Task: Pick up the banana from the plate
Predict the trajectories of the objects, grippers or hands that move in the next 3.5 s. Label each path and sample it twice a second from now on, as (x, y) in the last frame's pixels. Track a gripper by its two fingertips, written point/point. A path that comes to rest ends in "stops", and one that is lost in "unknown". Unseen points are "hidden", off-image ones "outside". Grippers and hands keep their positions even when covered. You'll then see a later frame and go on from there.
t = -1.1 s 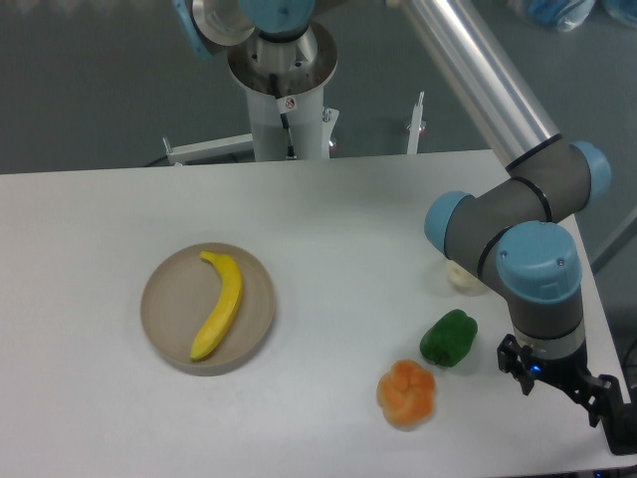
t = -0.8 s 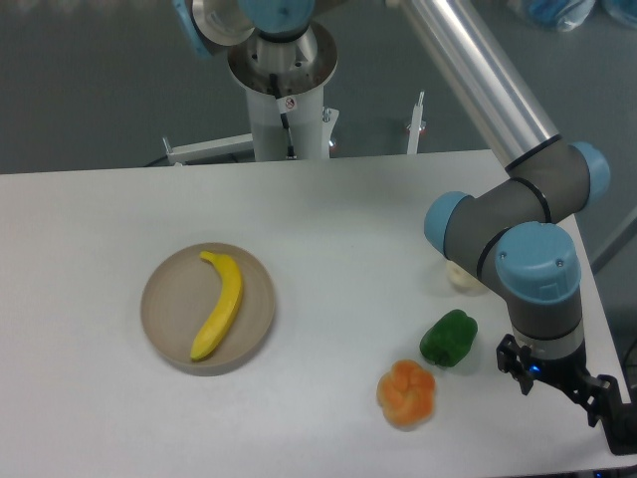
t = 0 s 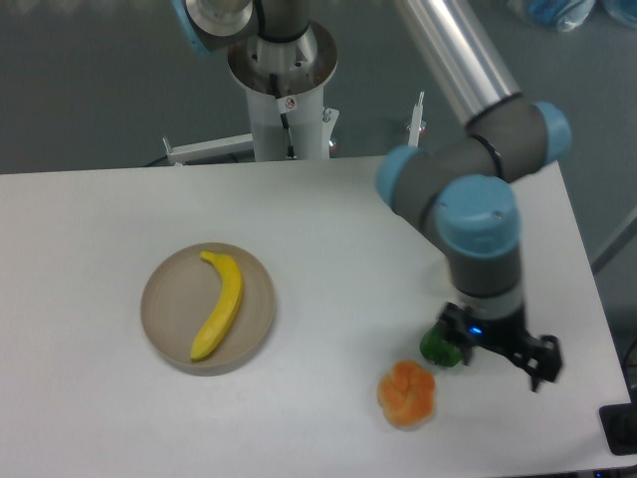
yellow banana: (222, 304) (222, 304) (222, 304) (222, 304) (222, 304) (222, 304) (223, 305) (239, 302)
gripper: (537, 385)/(474, 360) (376, 323)/(316, 308) (289, 297)/(237, 279) (268, 304)/(218, 289) (255, 307)/(207, 292) (244, 309)/(218, 301) (240, 309)/(223, 304) (239, 308)/(226, 304)

